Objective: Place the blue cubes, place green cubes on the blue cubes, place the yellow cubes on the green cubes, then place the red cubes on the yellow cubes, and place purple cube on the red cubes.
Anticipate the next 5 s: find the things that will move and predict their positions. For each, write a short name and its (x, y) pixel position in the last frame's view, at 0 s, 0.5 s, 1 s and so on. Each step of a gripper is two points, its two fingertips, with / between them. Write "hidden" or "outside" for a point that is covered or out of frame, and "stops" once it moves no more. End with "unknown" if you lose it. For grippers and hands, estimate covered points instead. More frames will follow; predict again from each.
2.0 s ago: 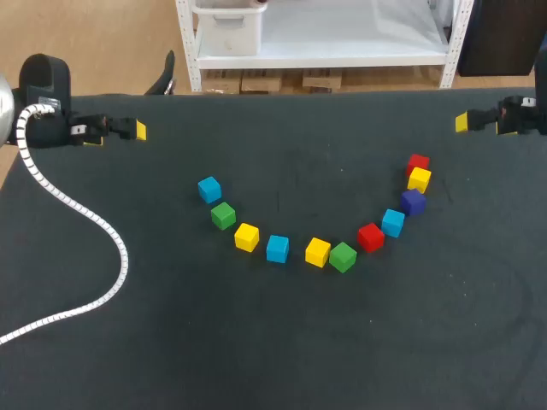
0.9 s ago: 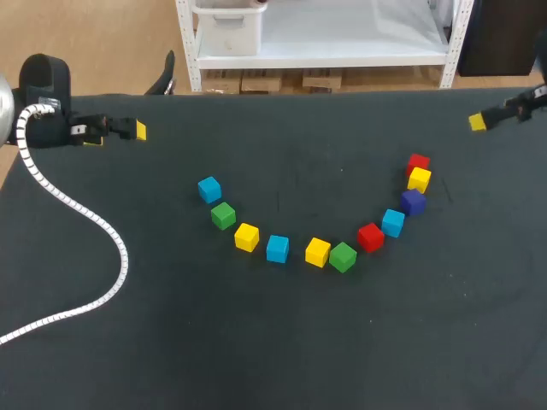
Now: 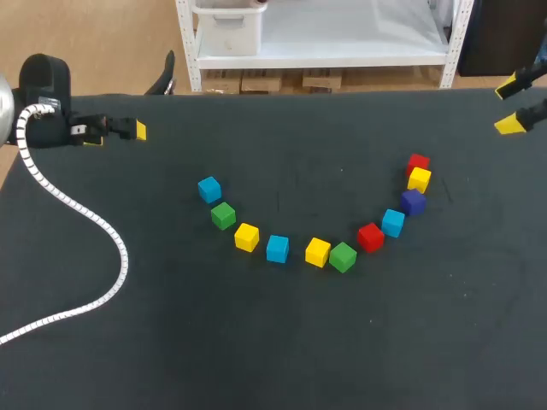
robot's left gripper: (101, 139)/(141, 134) (101, 139)/(141, 134) (101, 139)/(141, 134) (101, 139)/(141, 134) (101, 139)/(141, 134) (99, 136)/(139, 137) (108, 121)/(135, 145) (124, 122)/(129, 162) (135, 119)/(121, 162) (185, 146)/(162, 187) (236, 171)/(217, 216)
robot's right gripper: (499, 128)/(500, 96) (493, 136)/(472, 98) (509, 146)/(475, 108) (509, 147)/(481, 110) (513, 146)/(489, 109) stops

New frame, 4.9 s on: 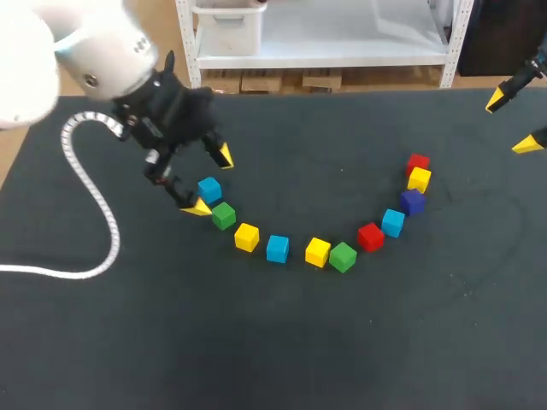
blue cube: (278, 249) (278, 249) (278, 249) (278, 249) (279, 247) (281, 241) (285, 231) (295, 213) (304, 204) stops
robot's left gripper: (227, 167)/(207, 211) (261, 186)/(247, 230) (284, 200)/(270, 242) (285, 212)/(272, 253) (283, 224)/(272, 265) (279, 238)/(275, 256) (284, 223)/(282, 237) (294, 204)/(293, 217) (304, 196)/(304, 209) stops

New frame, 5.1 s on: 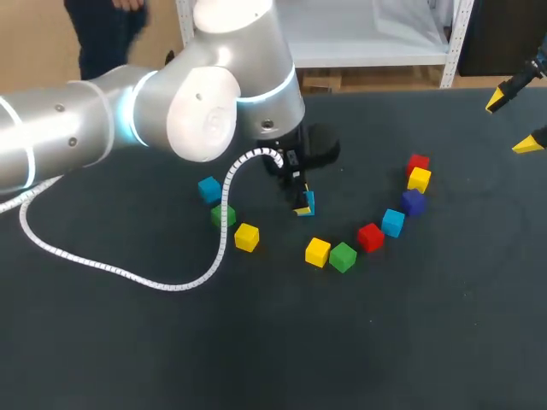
robot's left gripper: (304, 197)/(305, 209) (304, 197)/(305, 210) (304, 196)/(304, 208) (303, 197)/(303, 209) (302, 186)/(303, 217) (292, 172)/(287, 208) (256, 153)/(234, 189) (228, 157)/(195, 188) (224, 162)/(190, 190) (223, 166)/(186, 192) (221, 174)/(190, 193)

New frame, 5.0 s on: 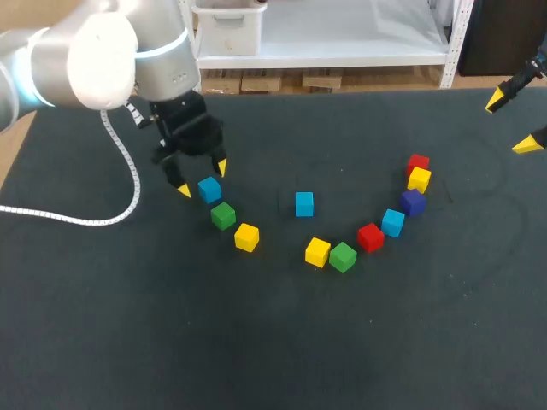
blue cube: (209, 190) (209, 190) (215, 184) (241, 180) (263, 184) (273, 192) (276, 199) (278, 201) stops
robot's left gripper: (221, 174)/(190, 193) (221, 177)/(198, 191) (219, 175)/(206, 184) (238, 171)/(231, 182) (256, 177)/(257, 188) (265, 185)/(267, 197) (268, 191)/(270, 203) (270, 199)/(272, 211) stops

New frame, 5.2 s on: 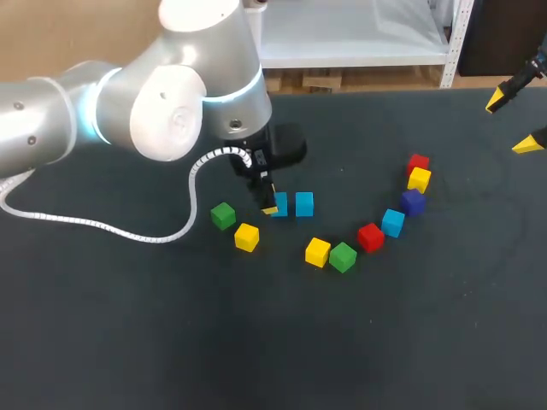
robot's left gripper: (270, 198)/(272, 210) (270, 198)/(272, 210) (269, 197)/(271, 209) (270, 198)/(271, 210) (269, 197)/(271, 211) (270, 196)/(272, 212) (259, 173)/(263, 207) (215, 164)/(212, 198) (172, 173)/(161, 207) (163, 164)/(151, 199) (161, 166)/(149, 201)

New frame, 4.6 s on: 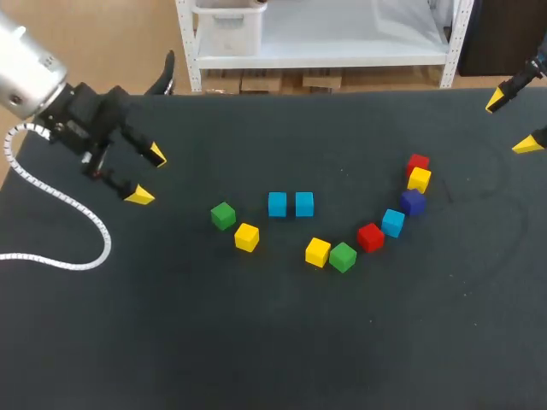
blue cube: (392, 223) (392, 223) (392, 223) (392, 223) (392, 223) (392, 223) (392, 223) (392, 223) (392, 223) (391, 216) (388, 204)
robot's right gripper: (513, 149)/(489, 111) (513, 149)/(489, 111) (499, 150)/(465, 113) (461, 161)/(413, 134) (434, 178)/(382, 165) (424, 197)/(373, 181) (423, 224)/(375, 202) (424, 231)/(376, 209) (417, 225)/(369, 207) (401, 221)/(382, 214) (400, 212)/(385, 204)

